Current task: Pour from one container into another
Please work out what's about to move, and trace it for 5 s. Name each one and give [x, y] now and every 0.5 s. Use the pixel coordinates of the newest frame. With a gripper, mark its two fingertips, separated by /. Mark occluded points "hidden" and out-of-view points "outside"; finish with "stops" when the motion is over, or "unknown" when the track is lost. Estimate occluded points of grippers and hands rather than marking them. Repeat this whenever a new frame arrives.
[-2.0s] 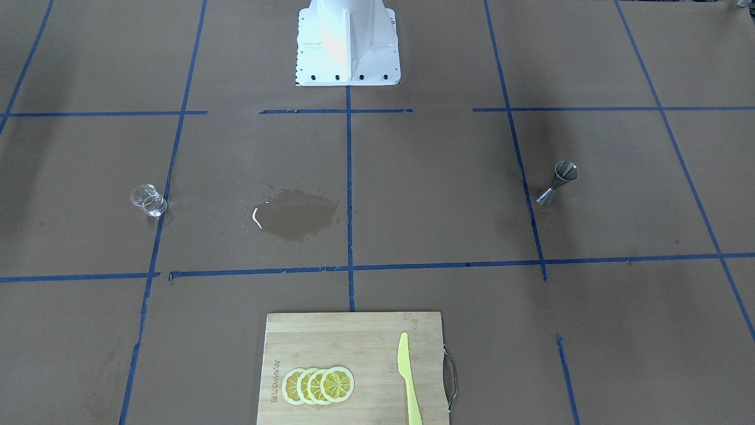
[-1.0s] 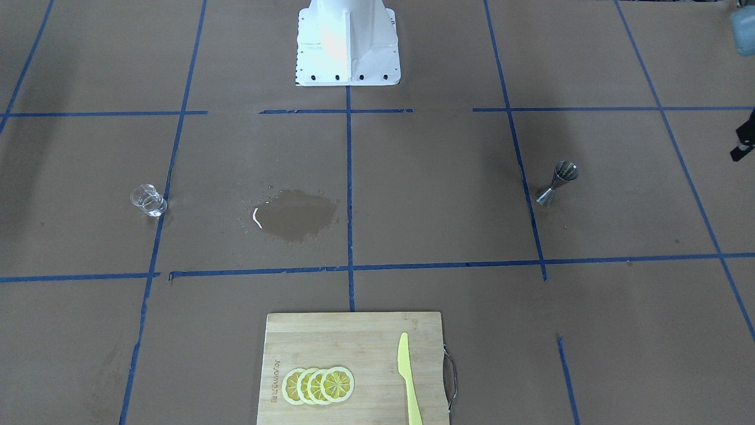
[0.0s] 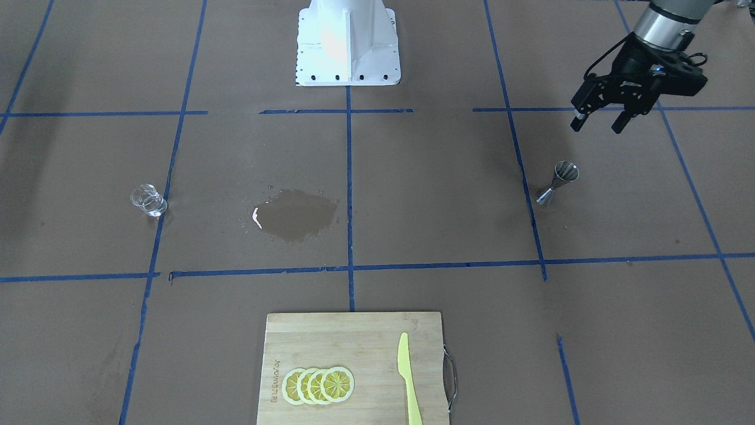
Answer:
robot's left gripper: [612, 132]/[575, 130] [583, 135]/[546, 137] [576, 143]/[540, 147] [577, 161]/[543, 167] [566, 174]/[536, 179] [562, 182]/[531, 187] [559, 187]/[531, 191] [562, 187]/[533, 192] [563, 188]/[535, 193] [566, 189]/[539, 194] [568, 191]/[542, 196]
robot's right gripper: outside outside outside outside outside [24, 116]/outside [47, 110]/outside [56, 107]/[8, 106] stops

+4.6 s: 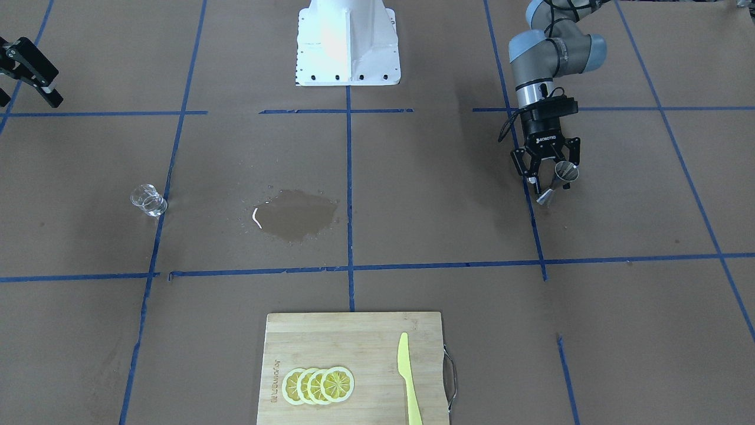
steel double-cone jigger: [558, 182] [558, 182] [557, 182] [553, 180] [548, 175] [542, 170] [535, 167] [527, 164] [520, 162] [515, 164] [509, 166]
robot's left gripper: [566, 190]/[539, 194] [569, 192]/[543, 197] [567, 195]/[545, 199] [558, 198]/[549, 200] [555, 193]/[545, 194] [542, 191]/[532, 191] [528, 185]/[517, 185] [524, 185]/[513, 185] [517, 187]/[506, 187] [509, 190]/[498, 189] [509, 191]/[498, 190]
robot's right gripper: [58, 105]/[9, 104] [57, 104]/[9, 104] [57, 104]/[9, 104] [57, 104]/[9, 103] [56, 102]/[6, 102] [85, 103]/[32, 104] [114, 110]/[62, 112] [130, 124]/[79, 126] [127, 148]/[79, 148] [138, 162]/[91, 162] [150, 169]/[103, 169]

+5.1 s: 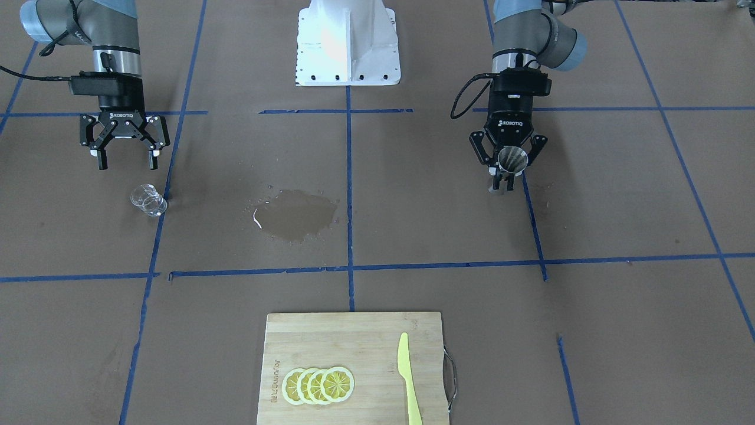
robot's right gripper: [152, 170]/[106, 170] [165, 181]/[120, 181] [173, 187]/[129, 188] [172, 191]/[127, 192] [168, 200]/[123, 199] [173, 207]/[129, 207] [173, 208]/[129, 208] [173, 208]/[130, 208] [174, 209]/[131, 209] [170, 212]/[131, 212] [159, 219]/[134, 219]

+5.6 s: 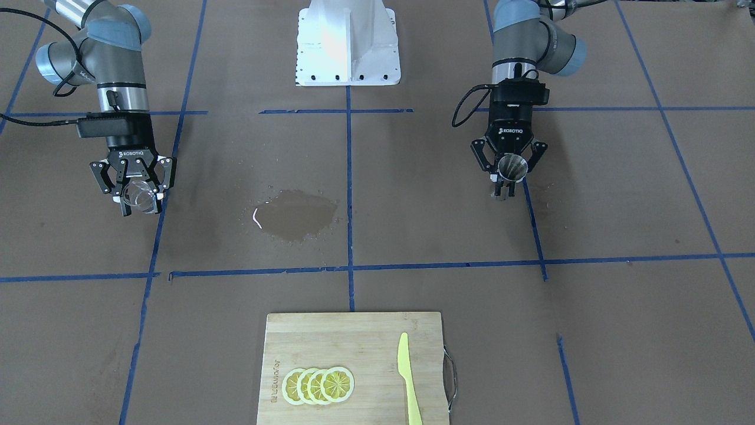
steel double-cone jigger: [508, 175] [452, 174] [407, 161] [363, 146] [336, 143] [324, 150] [318, 149] [312, 149] stops
small clear glass cup: [140, 197] [166, 180] [205, 168] [247, 157] [267, 151] [269, 148] [271, 148] [272, 148] [276, 144] stops
robot's left gripper: [510, 197]/[499, 197] [455, 199]/[444, 197] [387, 178]/[377, 174] [350, 159]/[342, 153] [330, 166]/[323, 160] [322, 170]/[315, 164] [312, 171]/[305, 165] stops
robot's right gripper: [157, 214]/[130, 216] [181, 195]/[151, 201] [240, 183]/[213, 193] [276, 174]/[251, 185] [288, 164]/[264, 175] [287, 163]/[265, 173] [292, 162]/[270, 171] [290, 163]/[271, 172] [294, 160]/[277, 166] [296, 156]/[282, 160] [294, 155]/[285, 157]

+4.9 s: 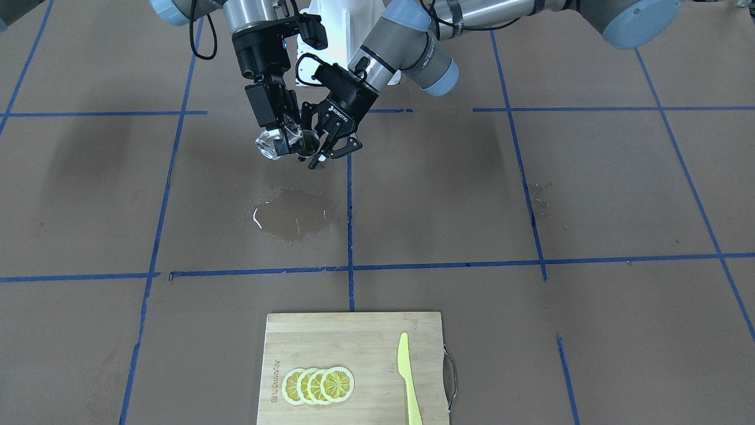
steel double-cone jigger: [309, 148] [310, 148] [310, 149] [311, 150] [311, 150] [311, 150] [311, 150] [312, 149] [323, 152] [336, 155] [350, 159]
small clear glass cup: [277, 142] [277, 141] [277, 140] [280, 138] [282, 137] [283, 137] [283, 137] [282, 137] [261, 137] [233, 138] [205, 138]
robot's left gripper: [308, 168]/[300, 162] [308, 169]/[301, 162] [309, 170]/[301, 163] [310, 171]/[302, 165] [310, 172]/[303, 165] [310, 172]/[303, 165] [310, 171]/[303, 165] [310, 170]/[303, 164] [311, 170]/[303, 164] [316, 174]/[309, 167] [340, 180]/[332, 173]
robot's right gripper: [295, 155]/[284, 157] [292, 155]/[285, 156] [292, 155]/[286, 155] [298, 153]/[292, 153] [297, 153]/[292, 152] [296, 154]/[292, 153] [300, 153]/[293, 152] [301, 152]/[289, 152] [291, 157]/[271, 158] [263, 155]/[231, 157] [227, 162]/[191, 165]

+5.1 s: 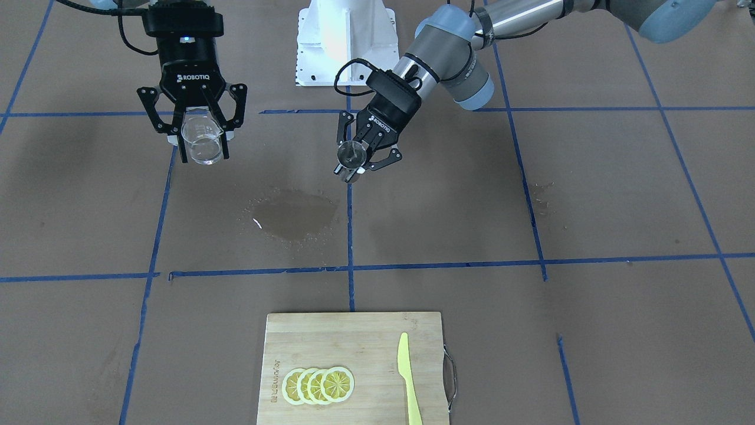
steel double-cone jigger: [352, 159] [426, 189] [485, 197] [540, 200] [596, 204] [588, 200] [575, 196] [564, 192] stops
small clear glass cup: [202, 138] [170, 146] [150, 153] [131, 160] [113, 166] [116, 167] [119, 167] [123, 168] [127, 167] [130, 171] [133, 175]
robot's left gripper: [344, 182]/[336, 175] [412, 212]/[402, 207] [515, 223]/[504, 221] [580, 220]/[570, 221] [602, 225]/[592, 226] [588, 216]/[579, 217] [572, 210]/[563, 211] [568, 207]/[554, 209] [572, 205]/[546, 207] [584, 193]/[545, 195] [582, 178]/[543, 177]
robot's right gripper: [224, 162]/[188, 165] [191, 170]/[159, 172] [157, 180]/[127, 179] [138, 186]/[109, 184] [123, 188]/[97, 188] [131, 187]/[104, 187] [136, 188]/[109, 187] [137, 188]/[110, 188] [140, 187]/[114, 187] [144, 191]/[117, 190] [145, 195]/[119, 194]

